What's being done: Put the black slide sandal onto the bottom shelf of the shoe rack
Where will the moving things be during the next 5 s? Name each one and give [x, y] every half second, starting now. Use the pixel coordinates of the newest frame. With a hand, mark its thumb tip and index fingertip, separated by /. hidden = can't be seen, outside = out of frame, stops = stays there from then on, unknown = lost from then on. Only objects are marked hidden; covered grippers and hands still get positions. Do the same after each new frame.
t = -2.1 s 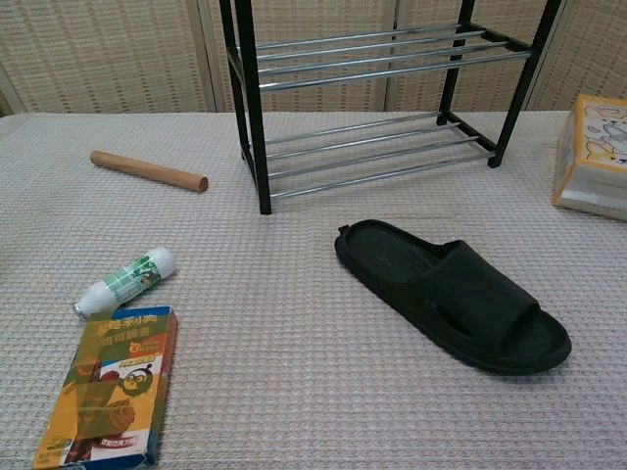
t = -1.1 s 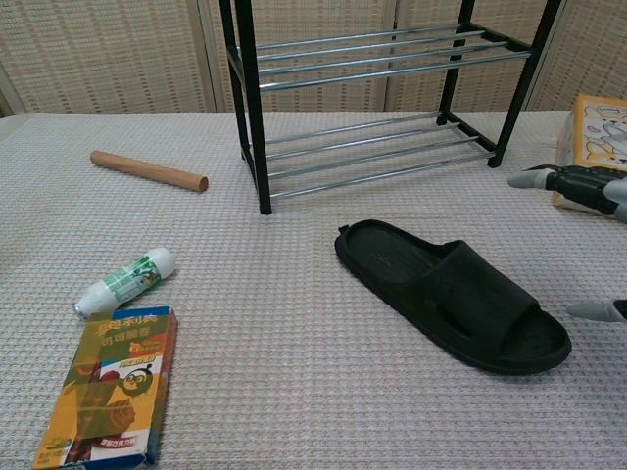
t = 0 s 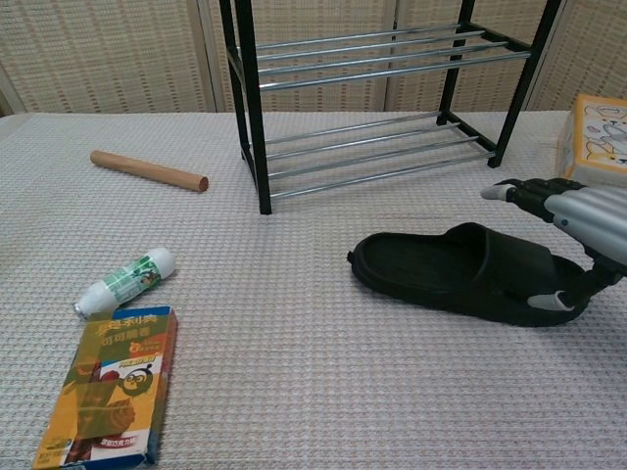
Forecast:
black slide sandal: [469, 275] [477, 267] [480, 266] [466, 271] [444, 282] [441, 291] [441, 286] [443, 263] [441, 249] stops
five-fingered robot hand: [529, 302]/[483, 194] [538, 274]/[484, 164] [550, 258]/[493, 155] [530, 233]/[482, 143] [452, 227]/[404, 138] [428, 280]/[357, 194] [450, 345]/[363, 285] [511, 322]/[429, 264] [535, 264]/[469, 181] [517, 276]/[465, 192] [503, 275]/[457, 196]

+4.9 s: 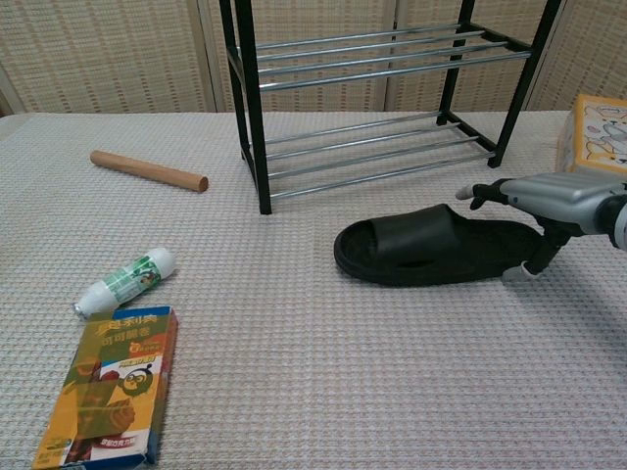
black slide sandal: [442, 249] [434, 250] [428, 247] [420, 211] [437, 163] [412, 143] [393, 131] [367, 146] [368, 147] [366, 147] [351, 148]
five-fingered robot hand: [504, 276]/[458, 196] [500, 268]/[456, 199] [497, 258]/[458, 207] [488, 228]/[455, 174] [496, 190]/[477, 138] [460, 171]/[454, 124] [432, 160]/[438, 115] [408, 167]/[411, 115] [427, 183]/[431, 115] [446, 175]/[437, 123] [435, 188]/[418, 135]

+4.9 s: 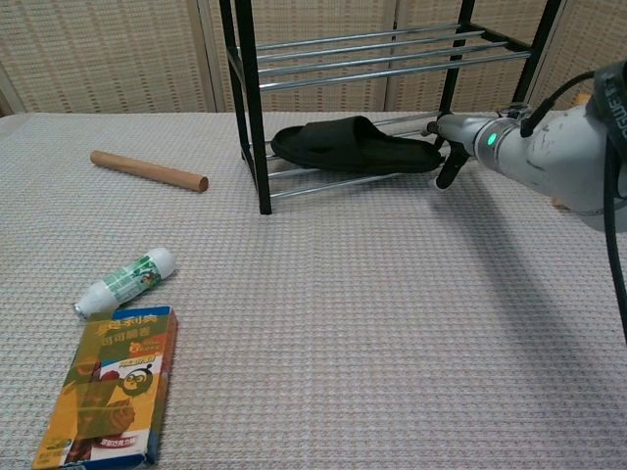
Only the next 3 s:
black slide sandal: [355, 148] [338, 150] [327, 152] [326, 152] [321, 152] stops
five-fingered robot hand: [436, 184]/[422, 132] [431, 205]/[399, 147] [432, 212]/[391, 150] [422, 208]/[382, 147] [420, 210]/[376, 145] [497, 192]/[459, 115] outside

